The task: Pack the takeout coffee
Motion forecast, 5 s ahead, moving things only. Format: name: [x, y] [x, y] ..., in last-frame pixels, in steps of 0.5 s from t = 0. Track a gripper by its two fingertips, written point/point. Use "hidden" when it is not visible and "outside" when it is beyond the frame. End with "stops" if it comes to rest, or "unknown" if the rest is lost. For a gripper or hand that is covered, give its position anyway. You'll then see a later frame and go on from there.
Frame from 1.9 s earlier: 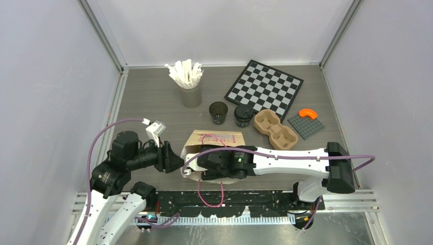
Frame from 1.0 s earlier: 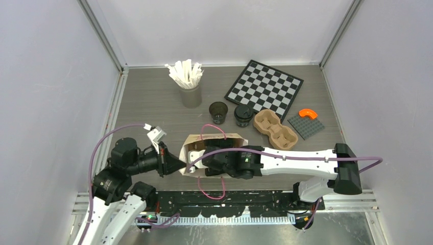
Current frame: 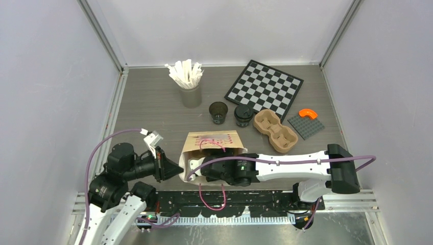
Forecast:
robot's right gripper: [223, 162]/[222, 144] [225, 165]/[224, 147] [226, 162]/[225, 145] [226, 161]/[226, 143] [225, 158]/[225, 141] [224, 155]/[224, 138] [223, 154]/[224, 137] [223, 153]/[224, 136] [224, 155]/[225, 135] [225, 158]/[227, 138] [226, 160]/[228, 140]

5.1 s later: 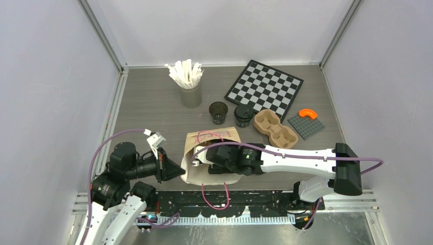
paper bag with pink handles: [213, 156] [212, 155] [212, 154] [211, 154] [210, 152] [208, 147] [205, 142] [202, 138] stops
robot's left gripper: [185, 170]/[185, 170] [185, 170]/[185, 171] [185, 170]/[185, 171] [185, 170]/[185, 171] [185, 169]/[185, 170] [183, 159]/[183, 159] [182, 156]/[182, 156] [180, 151]/[181, 151] [178, 151]/[178, 151] stops
robot's right gripper: [226, 160]/[227, 140] [225, 157]/[227, 143] [222, 153]/[223, 144] [221, 151]/[222, 144] [223, 162]/[225, 142] [217, 170]/[219, 145] [210, 163]/[215, 140] [210, 107]/[230, 87] [247, 90]/[268, 84] [238, 111]/[254, 105] [234, 112]/[249, 105]

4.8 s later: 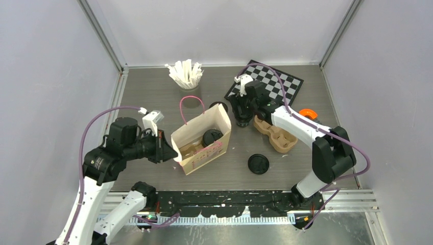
black lidded coffee cup: [243, 116] [243, 116] [243, 116] [243, 116] [243, 116] [243, 116] [243, 114] [247, 103] [251, 102] [249, 102] [238, 104]
robot's left gripper: [177, 153]/[178, 153] [177, 153]/[178, 153] [178, 153]/[178, 153] [178, 153]/[178, 153] [177, 153]/[178, 153] [177, 154]/[177, 154] [176, 154]/[177, 154] [172, 149]/[175, 149] [164, 143]/[171, 141] [166, 139]/[170, 138] [184, 133]/[185, 133]
robot's right gripper: [234, 111]/[249, 104] [235, 113]/[250, 105] [234, 114]/[249, 105] [235, 114]/[249, 106] [236, 114]/[251, 106] [236, 115]/[250, 107] [236, 115]/[250, 108] [241, 102]/[256, 95] [248, 102]/[265, 94] [246, 102]/[263, 92] [239, 109]/[253, 93]

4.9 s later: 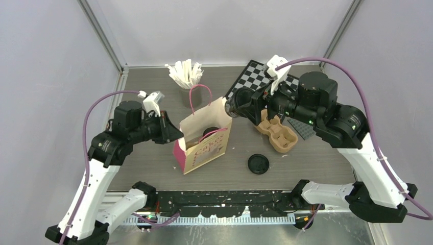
paper bag with pink handles: [202, 137] [214, 141] [215, 143] [215, 146] [215, 151] [216, 153] [217, 155] [217, 157] [215, 159] [215, 161] [216, 163]
black lidded coffee cup: [212, 137] [225, 139] hidden hidden hidden hidden hidden hidden hidden hidden hidden
black lidded coffee cup: [239, 103] [225, 117] hidden hidden hidden hidden hidden hidden hidden hidden hidden
brown cardboard cup carrier: [202, 147] [213, 144] [215, 145] [216, 147] [216, 149] [216, 150] [217, 151] [217, 151] [217, 153] hidden hidden
robot's left gripper: [182, 134]/[183, 134] [193, 132]/[193, 132] [190, 126]/[195, 127] [176, 134]/[184, 135] [184, 141]/[191, 141] [188, 144]/[188, 144] [191, 147]/[191, 147] [191, 146]/[192, 148] [184, 155]/[189, 157] [184, 154]/[187, 156] [188, 160]/[189, 160]
robot's right gripper: [239, 107]/[255, 91] [225, 121]/[236, 104] [223, 142]/[231, 122] [218, 158]/[224, 137] [219, 168]/[223, 146] [218, 169]/[221, 147] [216, 168]/[217, 146] [211, 167]/[210, 146] [212, 172]/[210, 151] [215, 172]/[213, 152] [207, 170]/[206, 151]

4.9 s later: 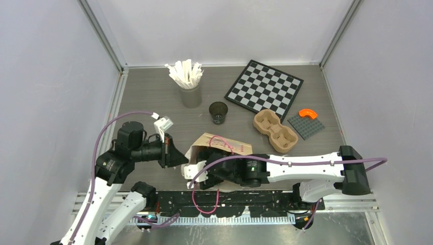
robot's right gripper: [208, 170]/[206, 151] [210, 168]/[208, 150] [211, 169]/[209, 151] [211, 169]/[210, 151] [210, 169]/[210, 150] [209, 168]/[210, 150] [208, 167]/[209, 149] [208, 167]/[209, 149] [209, 166]/[211, 147] [212, 165]/[214, 145] [214, 165]/[215, 145]

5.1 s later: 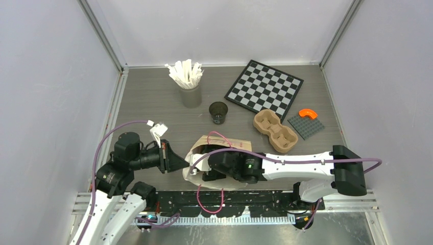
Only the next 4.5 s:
paper bag with pink handles: [216, 163] [216, 162] [216, 161] [216, 161] [215, 158] [215, 154] [214, 149] [212, 144] [208, 140] [207, 138]
black lidded coffee cup: hidden hidden hidden hidden hidden [229, 150] [229, 149] [228, 144] hidden [221, 138]
robot's left gripper: [189, 163]/[189, 163] [189, 164]/[189, 164] [189, 163]/[189, 163] [188, 162]/[189, 162] [188, 162]/[188, 162] [187, 157]/[187, 157] [184, 150]/[185, 150] [185, 143]/[185, 143] [178, 136]/[185, 135] [155, 110]/[177, 106]
robot's right gripper: [214, 165]/[217, 144] [216, 165]/[219, 144] [217, 166]/[220, 145] [218, 165]/[222, 144] [214, 163]/[219, 142] [210, 153]/[216, 138] [207, 147]/[217, 133] [204, 140]/[217, 129] [206, 129]/[222, 117] [222, 118]/[243, 105]

